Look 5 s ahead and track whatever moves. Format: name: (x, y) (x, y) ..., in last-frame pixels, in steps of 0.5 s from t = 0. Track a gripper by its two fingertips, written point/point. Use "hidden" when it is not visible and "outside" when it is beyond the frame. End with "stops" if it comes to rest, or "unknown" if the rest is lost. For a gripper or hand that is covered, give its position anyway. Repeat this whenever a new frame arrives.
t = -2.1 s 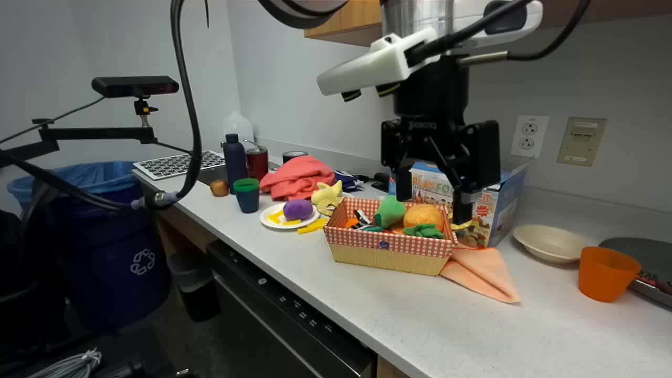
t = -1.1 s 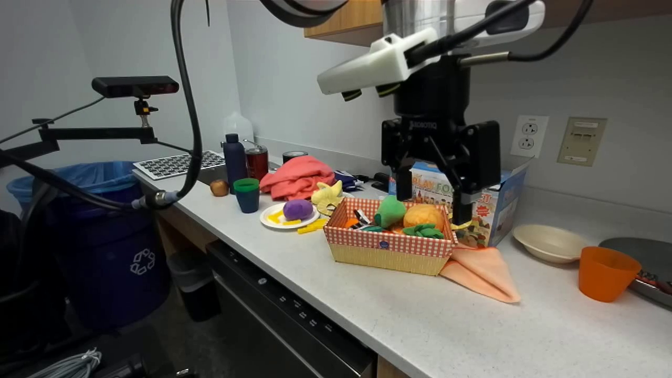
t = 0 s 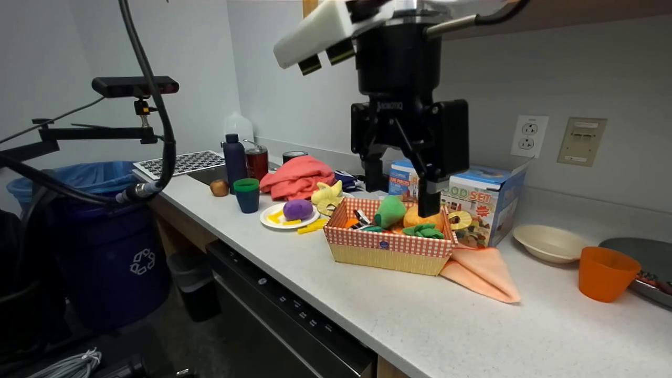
gripper: (426, 214)/(376, 191) (448, 154)/(388, 143) (476, 105)/(405, 105) (485, 92)/(411, 96) outside outside outside outside stops

